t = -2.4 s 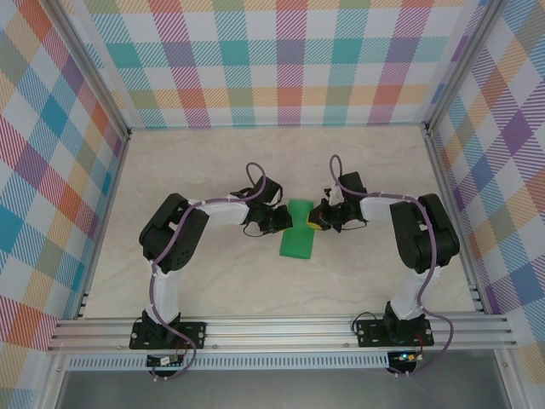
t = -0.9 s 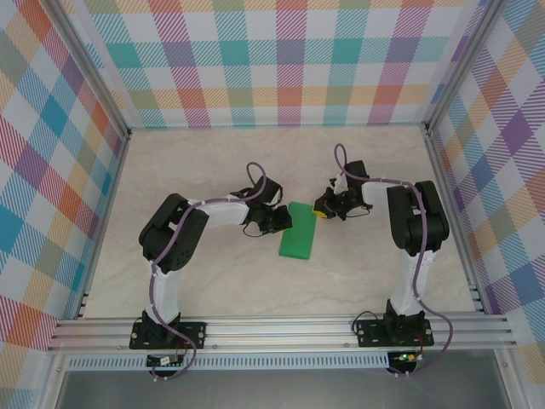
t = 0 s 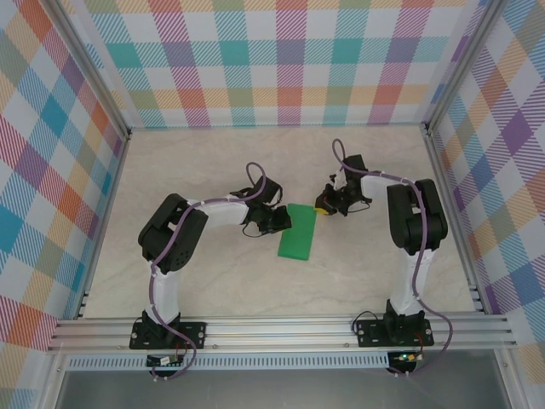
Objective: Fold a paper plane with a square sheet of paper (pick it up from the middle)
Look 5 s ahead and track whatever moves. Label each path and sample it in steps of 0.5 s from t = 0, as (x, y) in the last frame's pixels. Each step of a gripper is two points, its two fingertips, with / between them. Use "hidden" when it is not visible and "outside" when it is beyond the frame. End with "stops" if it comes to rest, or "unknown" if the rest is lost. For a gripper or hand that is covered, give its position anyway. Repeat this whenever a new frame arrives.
robot's left gripper: (286, 228)/(288, 227) (286, 228)/(288, 227) (286, 228)/(288, 227) (286, 228)/(288, 227) (286, 228)/(288, 227) (280, 233)/(283, 232) (268, 230)/(277, 226) (278, 225)/(285, 221) (296, 206)/(300, 204) (288, 226)/(292, 225) (286, 230)/(288, 229)
robot's right gripper: (315, 209)/(315, 209) (307, 227)/(307, 227) (305, 239)/(305, 239) (304, 258)/(304, 258) (304, 258)/(304, 258) (311, 248)/(311, 248) (313, 221)/(317, 223) (313, 220)/(313, 220) (310, 217)/(310, 217) (310, 216)/(310, 216) (309, 213)/(309, 213)

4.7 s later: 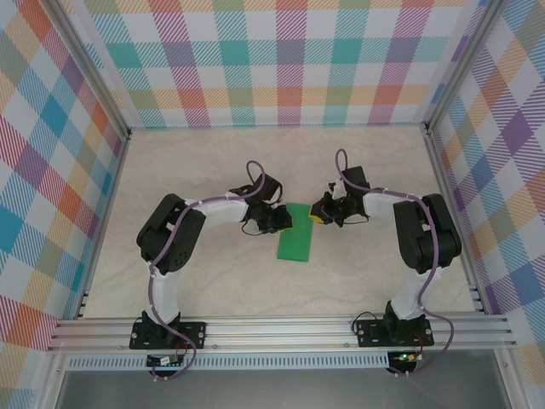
robot's left gripper: (287, 228)/(290, 227) (286, 230)/(288, 229) (286, 230)/(288, 229) (285, 230)/(288, 230) (285, 231)/(287, 230) (285, 231)/(287, 230) (285, 231)/(287, 230) (285, 231)/(287, 231) (285, 231)/(287, 231) (285, 232)/(287, 231) (277, 220)/(290, 216)
robot's right gripper: (309, 216)/(309, 216) (310, 212)/(310, 212) (311, 211)/(311, 211) (310, 211)/(310, 211) (309, 206)/(309, 206) (307, 227)/(307, 227) (305, 242)/(305, 242) (302, 242)/(302, 242) (302, 256)/(302, 256) (301, 264)/(301, 264) (310, 235)/(316, 238)

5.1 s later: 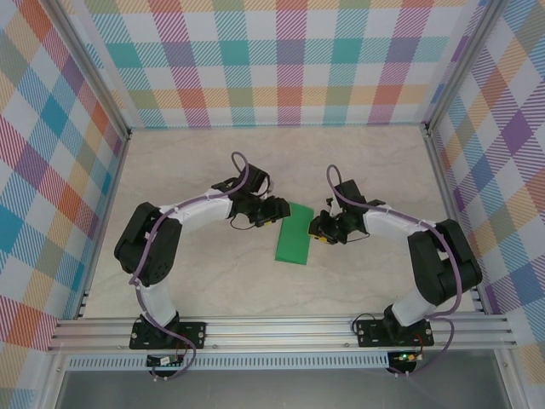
robot's left gripper: (275, 220)/(288, 215) (281, 230)/(294, 224) (293, 223)/(297, 221) (293, 223)/(296, 221) (293, 222)/(296, 220) (293, 222)/(296, 220) (293, 222)/(296, 220) (293, 222)/(296, 220) (293, 222)/(296, 220) (292, 223)/(295, 221) (273, 214)/(281, 209)
robot's right gripper: (309, 234)/(315, 237) (310, 233)/(317, 237) (314, 236)/(320, 239) (302, 251)/(318, 253) (272, 259)/(295, 250) (278, 256)/(295, 249) (287, 251)/(292, 249) (278, 255)/(293, 249) (284, 253)/(295, 249) (292, 247)/(292, 247) (299, 245)/(299, 245)

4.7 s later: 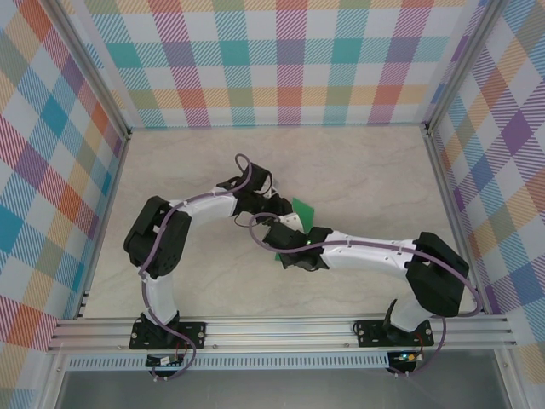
robot's left gripper: (287, 219)/(293, 216) (269, 218)/(276, 215) (275, 229)/(281, 226) (278, 231)/(284, 229) (281, 236)/(286, 234) (282, 236)/(287, 234) (282, 236)/(288, 234) (288, 230)/(292, 228) (290, 229)/(294, 227) (292, 230)/(293, 230) (294, 232)/(295, 232)
robot's right gripper: (294, 247)/(294, 247) (303, 243)/(303, 243) (305, 241)/(305, 241) (303, 236)/(303, 236) (304, 239)/(304, 239) stops

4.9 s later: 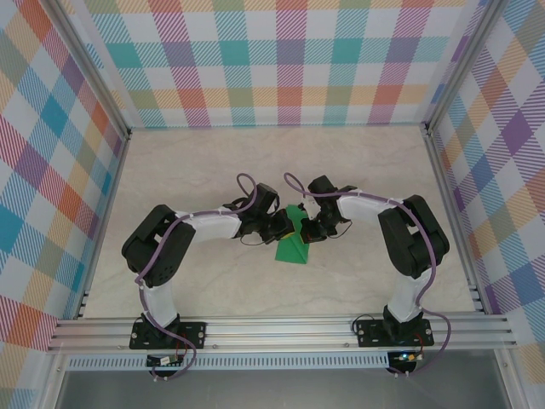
robot's right gripper: (305, 241)/(305, 241) (305, 241)/(305, 241) (303, 240)/(309, 239) (298, 246)/(298, 246) (294, 252)/(294, 252) (297, 256)/(298, 256) (302, 261)/(302, 261) (302, 261)/(302, 261) (302, 264)/(302, 264) (297, 255)/(297, 255) (299, 261)/(299, 261)

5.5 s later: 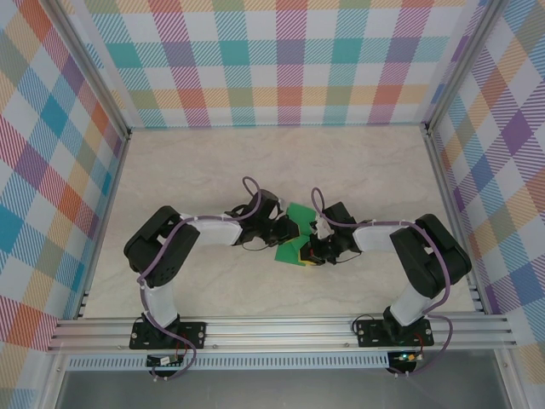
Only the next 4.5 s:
robot's left gripper: (298, 237)/(300, 235) (292, 238)/(293, 238) (283, 229)/(284, 228) (282, 217)/(284, 215) (295, 233)/(296, 232) (291, 237)/(292, 237) stops
robot's right gripper: (299, 261)/(299, 261) (299, 261)/(299, 261) (300, 261)/(300, 261) (301, 261)/(301, 261) (301, 261)/(301, 261) (300, 255)/(300, 255) (292, 246)/(292, 246) (295, 251)/(295, 251) (297, 260)/(297, 260) (301, 265)/(301, 265)

